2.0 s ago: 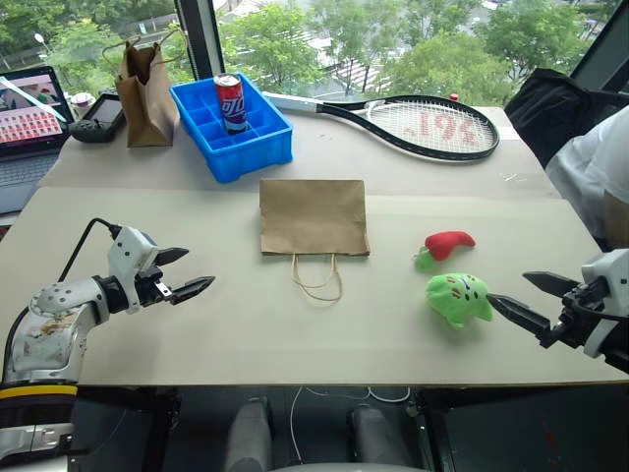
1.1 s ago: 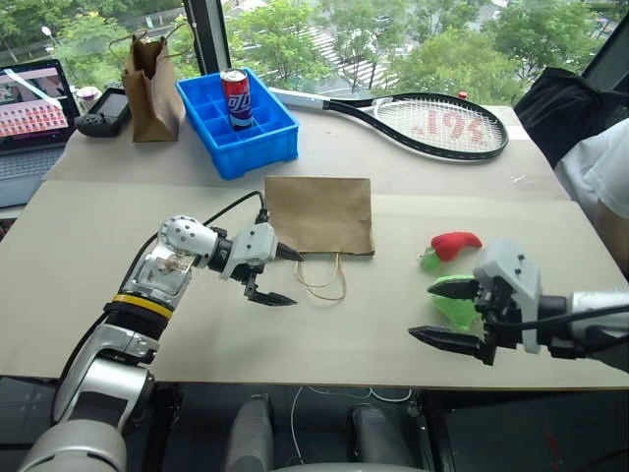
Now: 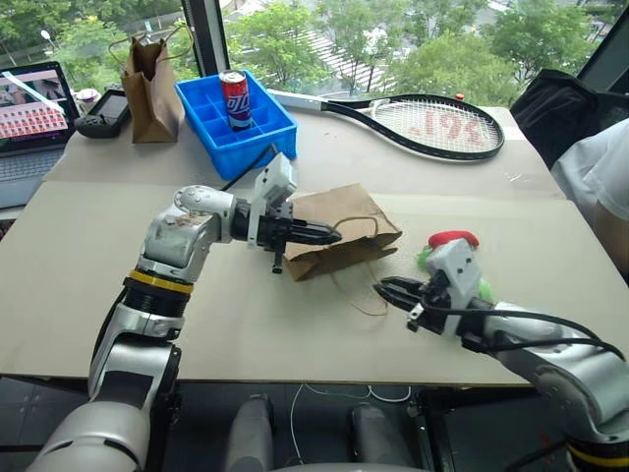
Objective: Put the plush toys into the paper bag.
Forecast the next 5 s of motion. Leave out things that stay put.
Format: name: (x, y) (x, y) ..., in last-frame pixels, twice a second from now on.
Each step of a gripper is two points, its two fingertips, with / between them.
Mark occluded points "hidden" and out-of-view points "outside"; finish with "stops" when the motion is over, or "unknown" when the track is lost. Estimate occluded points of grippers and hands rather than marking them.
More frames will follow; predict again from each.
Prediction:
brown paper bag: (339, 232) (335, 244) (331, 238) (325, 231) (319, 224) (332, 218) (336, 218) (336, 209) (351, 236) (356, 239) (354, 244)
green plush toy: (460, 298) (460, 298) (460, 298) (460, 298) (460, 298) (460, 298) (460, 298) (460, 298) (460, 298) (455, 292) (531, 235)
left gripper: (340, 234)/(340, 238) (356, 230)/(356, 234) (360, 197)/(360, 201) (363, 157)/(363, 162) (367, 118)/(367, 123) (382, 123)/(382, 128) (381, 132)/(381, 137) (367, 179)/(367, 183) (397, 184)/(397, 188) (388, 215)/(388, 219) (401, 228)/(401, 232)
right gripper: (379, 280)/(374, 286) (350, 265)/(347, 269) (342, 263)/(339, 269) (336, 262)/(333, 270) (331, 261)/(326, 271) (338, 256)/(333, 265) (347, 253)/(344, 259) (436, 206)/(399, 231) (507, 268)/(467, 286) (476, 283)/(453, 293) (543, 228)/(536, 237)

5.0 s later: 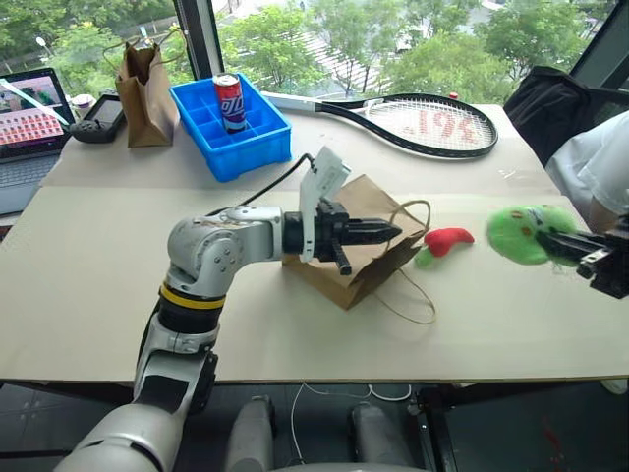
brown paper bag: (354, 244) (360, 245) (356, 248) (328, 258) (326, 267) (322, 264) (322, 262) (320, 262) (303, 248) (306, 245) (312, 250)
green plush toy: (531, 235) (410, 264) hidden hidden hidden hidden hidden hidden hidden hidden hidden
red chili plush toy: (446, 246) (446, 246) (446, 246) (446, 246) (446, 246) (446, 246) (463, 245) (380, 263) hidden (344, 260) (347, 267)
left gripper: (401, 228)/(401, 232) (411, 223)/(411, 227) (421, 220)/(421, 224) (415, 216)/(415, 220) (391, 226)/(391, 230) (388, 211)/(388, 215) (382, 207)/(382, 211) (389, 205)/(389, 208) (385, 200)/(385, 204) (381, 200)/(381, 204) (379, 204)/(379, 208)
right gripper: (543, 228)/(536, 237) (422, 254)/(413, 264) (354, 258)/(346, 267) (346, 243)/(326, 262) (391, 249)/(374, 267) (460, 227)/(429, 232) (455, 234)/(446, 240) (371, 254)/(367, 263) (317, 256)/(312, 265) (339, 252)/(320, 276) (398, 271)/(375, 296)

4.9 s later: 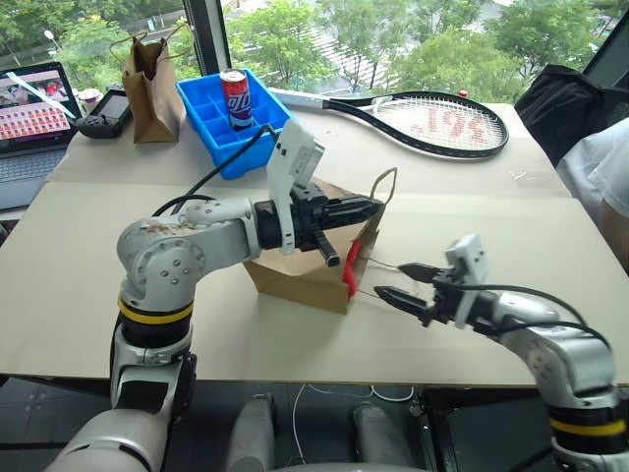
brown paper bag: (313, 250) (311, 250) (317, 244) (342, 225) (347, 215) (329, 218) (317, 224) (321, 246) (321, 251) stops
red chili plush toy: (347, 267) (347, 267) (356, 260) (351, 218) (343, 194) (332, 195) (325, 201) (323, 236) (322, 243) (322, 243) hidden
left gripper: (379, 205)/(379, 208) (379, 201)/(379, 205) (379, 199)/(379, 203) (342, 157)/(342, 161) (316, 126)/(316, 130) (320, 115)/(320, 118) (323, 109)/(323, 113) (278, 135)/(289, 161) (230, 230)/(235, 272) (252, 256)/(266, 297) (281, 256)/(305, 295)
right gripper: (397, 266)/(374, 289) (401, 287)/(382, 323) (402, 278)/(395, 288) (397, 184)/(394, 188) (386, 132)/(383, 137) (383, 139)/(381, 144) (381, 147)/(378, 152) (400, 161)/(387, 193) (427, 229)/(418, 252) (368, 252)/(365, 258) (331, 256)/(329, 259)

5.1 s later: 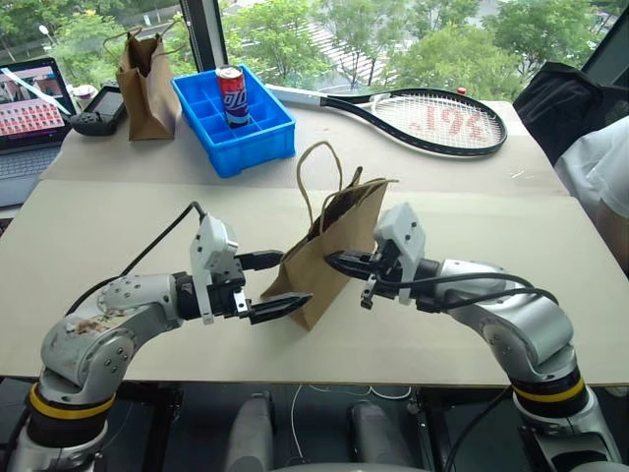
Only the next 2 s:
brown paper bag: (324, 252) (328, 252) (351, 236) (363, 290) (352, 287)
left gripper: (286, 256)/(313, 295) (304, 260)/(309, 264) (300, 228)/(305, 232) (303, 262)/(308, 266) (292, 241)/(288, 278)
right gripper: (326, 257)/(324, 260) (320, 258)/(318, 261) (482, 276)/(480, 279) (499, 268)/(497, 271) (497, 266)/(495, 269)

